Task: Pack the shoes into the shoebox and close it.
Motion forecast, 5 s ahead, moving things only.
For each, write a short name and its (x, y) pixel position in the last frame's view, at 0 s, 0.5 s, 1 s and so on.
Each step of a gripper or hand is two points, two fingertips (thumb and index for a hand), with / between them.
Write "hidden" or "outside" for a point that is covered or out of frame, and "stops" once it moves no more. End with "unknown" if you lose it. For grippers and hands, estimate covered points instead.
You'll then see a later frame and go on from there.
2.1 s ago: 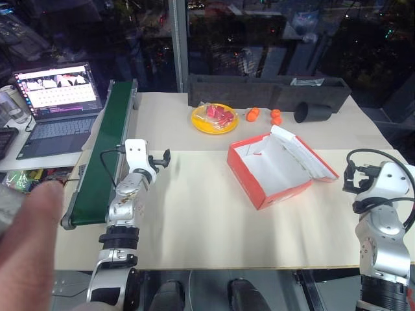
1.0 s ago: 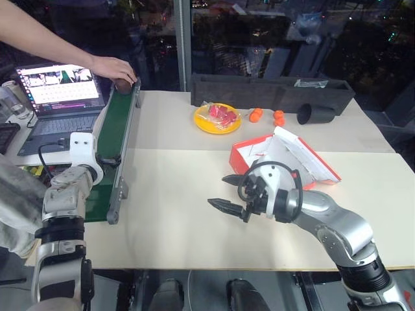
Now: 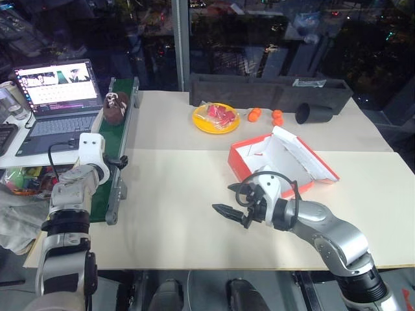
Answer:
brown shoe with pink stripes: (115, 108) (116, 121) (117, 132) (137, 125) (215, 122) (219, 124) (237, 120) (267, 114) (290, 122) (289, 171) (285, 172)
left gripper: (91, 153)/(119, 159) (94, 149)/(119, 153) (100, 147)/(122, 150) (124, 135)/(144, 139) (204, 137)/(221, 146) (208, 138)/(225, 148) (209, 143)/(227, 155) (210, 152)/(229, 165) (212, 160)/(231, 174) (215, 162)/(235, 176) (213, 161)/(234, 176)
right gripper: (212, 205)/(227, 187) (213, 203)/(229, 185) (215, 201)/(231, 182) (218, 184)/(233, 168) (226, 121)/(236, 115) (229, 123)/(235, 119) (245, 122)/(250, 117) (271, 119)/(276, 113) (291, 127)/(295, 121) (281, 169)/(285, 163) (270, 171)/(278, 158)

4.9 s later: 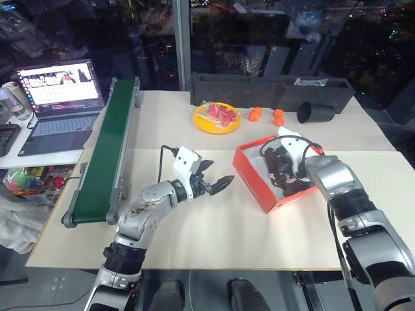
brown shoe with pink stripes: hidden hidden hidden (121, 84) (119, 97) (116, 112) (112, 129) (111, 140) (112, 141) (113, 141) (205, 128)
left gripper: (214, 161)/(235, 176) (181, 159)/(204, 171) (140, 158)/(166, 165) (99, 156)/(128, 159) (97, 152)/(125, 156) (93, 144)/(121, 148) (94, 144)/(121, 149) (97, 147)/(120, 151) (101, 150)/(117, 152) (102, 149)/(118, 151) (200, 134)/(208, 142)
right gripper: (272, 170)/(279, 160) (254, 178)/(264, 162) (235, 187)/(247, 168) (215, 196)/(230, 173) (214, 198)/(229, 176) (213, 200)/(228, 178) (213, 200)/(228, 179) (211, 199)/(227, 178) (211, 199)/(227, 178) (211, 194)/(229, 175) (213, 133)/(221, 128)

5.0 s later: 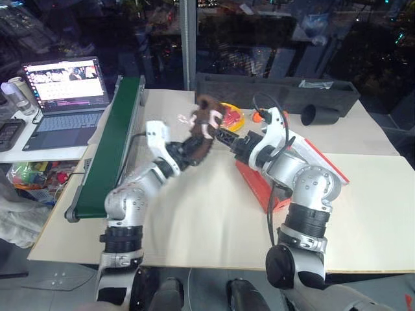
brown shoe with pink stripes: hidden hidden (284, 173) (284, 173) (284, 173) (288, 175) (292, 176) (291, 176) (285, 175) stops
brown shoe with pink stripes: (205, 128) (211, 134) (214, 130) (260, 98) (277, 139) (275, 169) (274, 178) (273, 178) (269, 179) stops
left gripper: (200, 134)/(208, 142) (202, 137)/(211, 143) (206, 135)/(216, 141) (210, 149)/(221, 153) (211, 166)/(220, 175) (213, 173)/(221, 186) (217, 174)/(225, 188) (220, 174)/(228, 188) (224, 174)/(232, 188) stops
right gripper: (213, 133)/(221, 128) (213, 134)/(221, 129) (219, 129)/(225, 126) (267, 102)/(272, 98) (280, 134)/(284, 129) (277, 161)/(280, 156) (272, 175)/(274, 167) (286, 173)/(288, 165) (321, 170)/(324, 166) (355, 174)/(360, 173) (353, 201)/(359, 193)
hand on the right: outside outside outside outside outside outside outside outside outside (109, 157)/(13, 188) (195, 182)/(73, 165)

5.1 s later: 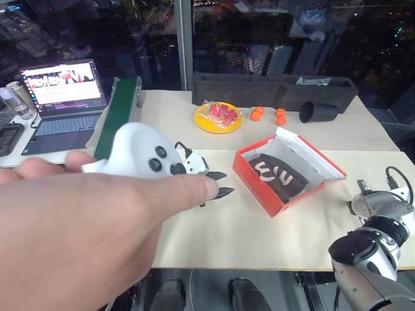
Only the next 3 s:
brown shoe with pink stripes: (284, 175) (280, 173) (277, 173) (274, 172) (263, 154) hidden hidden
brown shoe with pink stripes: (268, 179) (265, 177) (263, 178) (263, 178) (261, 163) hidden hidden
red shoebox with hinged lid: (283, 172) (279, 171) (277, 171) (278, 165) (265, 150) (255, 155) (250, 161)
right gripper: (351, 207)/(357, 198) (336, 198)/(340, 192) (324, 192)/(326, 187) (317, 174)/(322, 167) (305, 107)/(312, 102) (277, 137)/(284, 133) (255, 167)/(261, 165)
hand on the right: (216, 188)/(88, 159) (206, 161)/(109, 140) (197, 134)/(121, 126) (193, 93)/(104, 104) outside outside outside

